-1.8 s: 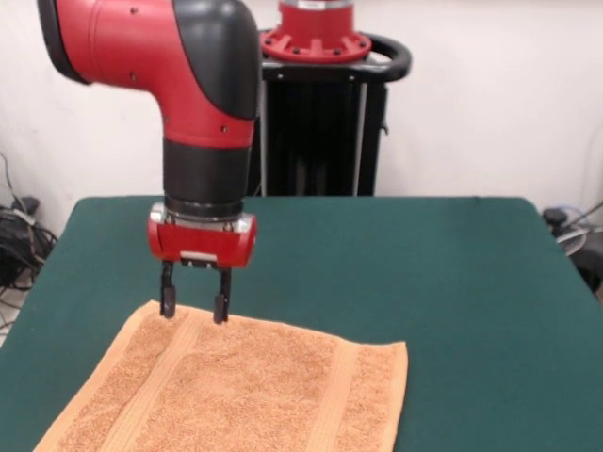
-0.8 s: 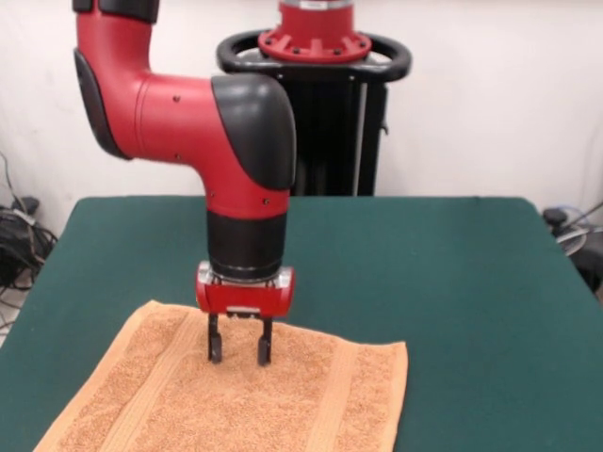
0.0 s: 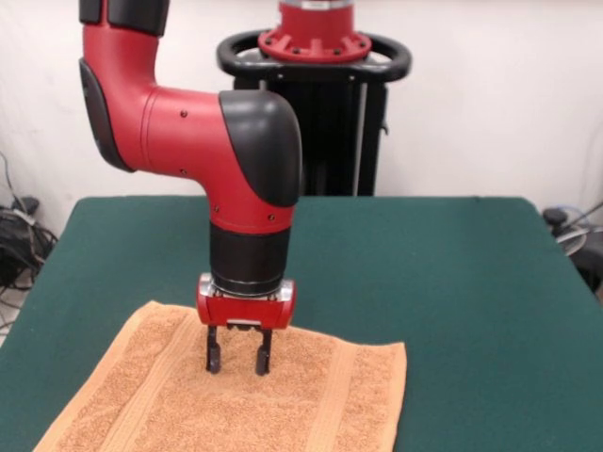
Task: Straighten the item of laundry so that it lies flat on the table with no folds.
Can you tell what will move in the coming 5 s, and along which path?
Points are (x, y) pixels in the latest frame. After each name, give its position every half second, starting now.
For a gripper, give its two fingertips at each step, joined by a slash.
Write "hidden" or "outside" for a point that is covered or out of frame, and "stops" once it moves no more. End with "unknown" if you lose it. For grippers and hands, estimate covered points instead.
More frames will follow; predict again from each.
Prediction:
gripper: (262, 371)/(229, 370) (266, 369)/(233, 367) (289, 353)/(255, 350) (311, 334)/(276, 331) (276, 355)/(243, 351) (268, 360)/(235, 356) (294, 358)/(261, 354) (305, 362)/(272, 359) (265, 373)/(233, 368) stops

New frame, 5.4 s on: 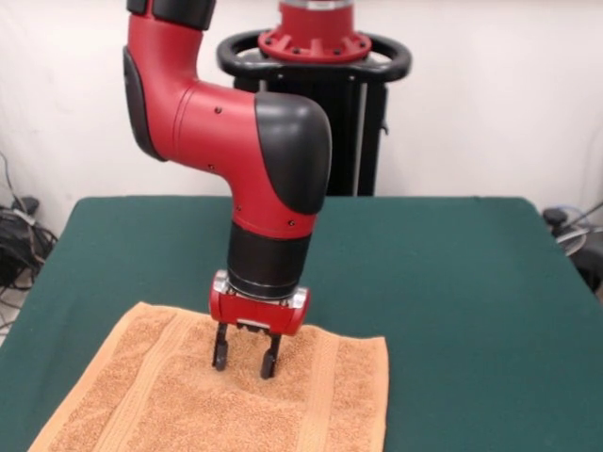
orange towel: (227, 411) (227, 411) (229, 411) (234, 412) (236, 412) (236, 412) (236, 412) (236, 412) (236, 412) (238, 413) (257, 420)
gripper: (266, 374)/(233, 368) (267, 375)/(234, 369) (269, 375)/(236, 368) (286, 375)/(253, 367) (305, 377)/(273, 368) (336, 380)/(303, 371) (314, 377)/(281, 368) (185, 384)/(154, 373) (168, 389)/(137, 378) (170, 390)/(139, 378) (192, 393)/(160, 383)

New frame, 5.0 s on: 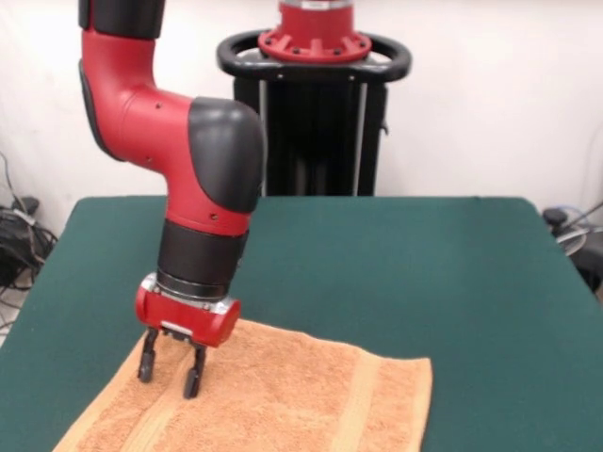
orange towel: (257, 420) (279, 428) stops
gripper: (193, 393)/(161, 383) (221, 397)/(188, 387) (215, 396)/(183, 386) (186, 388)/(154, 378) (145, 372)/(111, 361) (126, 357)/(88, 346) (109, 390)/(67, 378) (123, 412)/(79, 403) (124, 394)/(80, 385) (200, 320)/(162, 314) (293, 239)/(258, 237)

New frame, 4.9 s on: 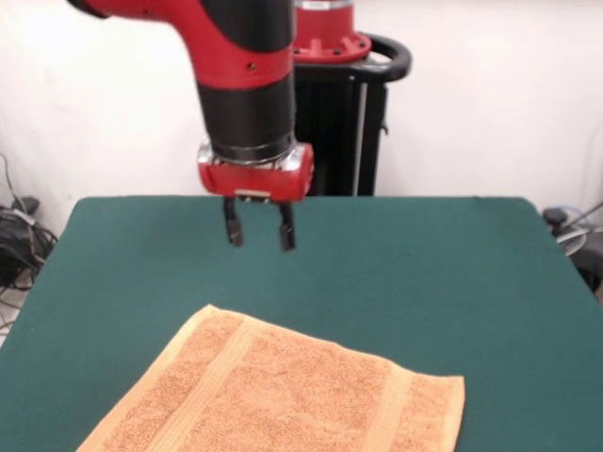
gripper: (281, 250)/(246, 247) (284, 248)/(249, 245) (246, 282)/(213, 277) (257, 301)/(223, 296) (279, 307)/(246, 302) (278, 312)/(246, 307) (278, 316)/(246, 311) (277, 318)/(244, 313) (262, 314)/(228, 308) (262, 340)/(229, 334) (269, 352)/(237, 347)

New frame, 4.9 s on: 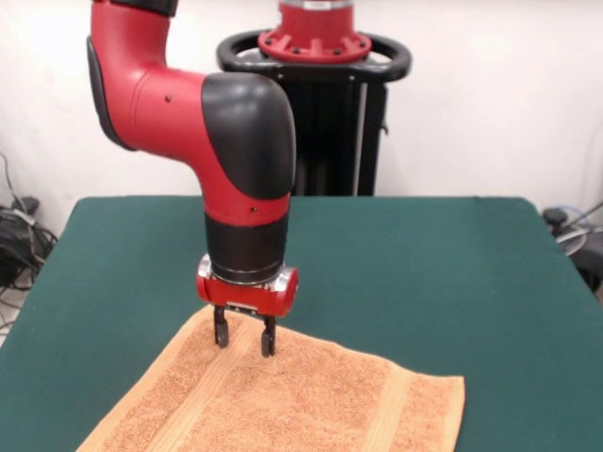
gripper: (268, 351)/(236, 345) (266, 358)/(234, 353) (261, 372)/(229, 367) (260, 379)/(228, 373) (260, 379)/(228, 373) (260, 379)/(227, 373) (243, 379)/(243, 379) stops

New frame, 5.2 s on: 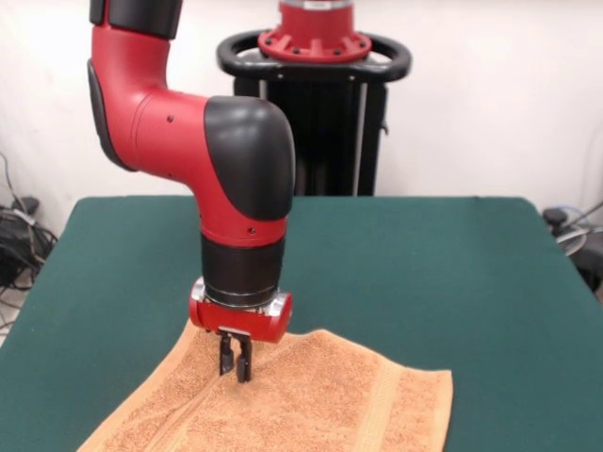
orange towel: (272, 426) (272, 425) (263, 422) (251, 415) (245, 412) (236, 405) (222, 393) (215, 384) (213, 381) (211, 376) (205, 363)
gripper: (242, 377)/(242, 377) (242, 377)/(242, 377) (229, 376)/(229, 376) (210, 369)/(210, 369) (209, 365)/(209, 365) (201, 357)/(201, 357) (192, 335)/(192, 335) (188, 321)/(188, 321) (190, 316)/(190, 316) (192, 307)/(192, 307) (189, 280)/(189, 280)

